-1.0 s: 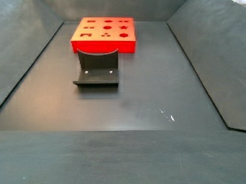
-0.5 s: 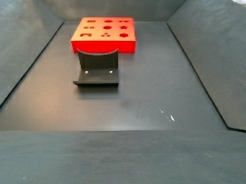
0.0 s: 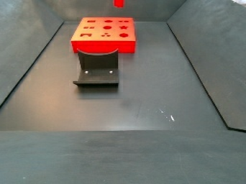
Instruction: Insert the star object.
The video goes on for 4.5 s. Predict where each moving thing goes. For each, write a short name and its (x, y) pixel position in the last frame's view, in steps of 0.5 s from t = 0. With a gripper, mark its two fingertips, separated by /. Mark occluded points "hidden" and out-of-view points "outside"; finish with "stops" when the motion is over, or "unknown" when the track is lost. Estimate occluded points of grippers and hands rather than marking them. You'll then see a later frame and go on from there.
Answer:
red star peg: (119, 3) (118, 5) (121, 11) (122, 13) (123, 14) (123, 14) (122, 14) (123, 15) (124, 19) (125, 24)
robot gripper: outside outside (116, 3)/(126, 3) (117, 7)/(128, 7) (117, 8)/(129, 9) (117, 8)/(128, 9) (117, 8)/(128, 9) (117, 10)/(128, 11) (118, 14)/(129, 15) (119, 20)/(129, 21)

